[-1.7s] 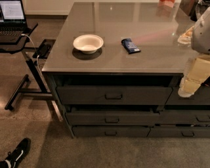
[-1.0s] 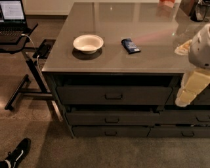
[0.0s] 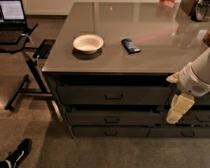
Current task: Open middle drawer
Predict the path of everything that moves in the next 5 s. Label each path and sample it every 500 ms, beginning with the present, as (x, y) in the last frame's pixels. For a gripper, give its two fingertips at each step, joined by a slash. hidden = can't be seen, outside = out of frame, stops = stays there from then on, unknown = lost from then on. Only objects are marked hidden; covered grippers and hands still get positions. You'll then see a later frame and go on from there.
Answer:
robot gripper: (167, 79)/(170, 122) (162, 86)/(161, 126) (156, 93)/(153, 129) (155, 93)/(150, 129) (153, 98)/(147, 132) (149, 103)/(143, 137) (147, 105)/(140, 138) (146, 106)/(139, 138) (145, 106)/(138, 137) stops

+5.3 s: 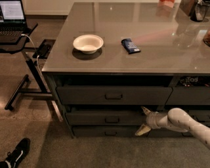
dark grey drawer: (112, 116) (112, 116) (112, 116) (112, 117) (112, 118) (111, 119) (111, 120) stops
robot gripper: (142, 107)/(136, 135) (140, 106)/(134, 132) (138, 106)/(134, 128) (135, 110)/(133, 123) (135, 114)/(134, 123) (134, 116)/(133, 125) (134, 118)/(133, 127) (135, 119)/(134, 128) (136, 121)/(134, 130) (136, 120)/(134, 129) (136, 116)/(134, 128)

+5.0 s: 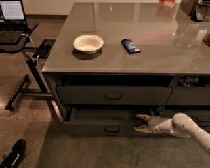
dark grey drawer: (112, 121) (112, 122) (112, 123) (112, 125) (112, 126) (112, 127) (112, 127) (112, 127) (112, 128) (112, 129) (112, 130)
robot gripper: (136, 116)/(134, 128) (137, 118)/(135, 132) (137, 123)/(136, 133) (138, 126)/(137, 136) (139, 130)/(138, 140) (139, 132)/(139, 142) (139, 131)/(139, 141) (142, 128)/(140, 146) (144, 125)/(141, 150) (142, 134)/(141, 145) (142, 137)/(141, 147)

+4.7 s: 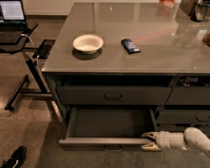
dark grey drawer: (112, 130) (112, 130) (112, 131) (112, 131) (111, 132) (111, 132) (112, 132) (112, 131) (112, 133) stops
robot gripper: (141, 136)/(141, 147) (142, 138)/(142, 148) (143, 139)/(142, 149) (143, 140)/(142, 150) (142, 142)/(142, 152) (143, 142)/(143, 152) (145, 137)/(144, 155) (147, 133)/(144, 157) (146, 139)/(145, 153) (146, 144)/(146, 155) (147, 145)/(146, 156)

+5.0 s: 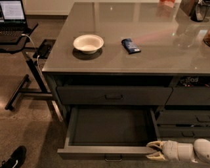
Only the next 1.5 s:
robot gripper: (147, 145)/(146, 156) (147, 145)/(146, 156) (146, 143)/(146, 156) (150, 136)/(148, 163)

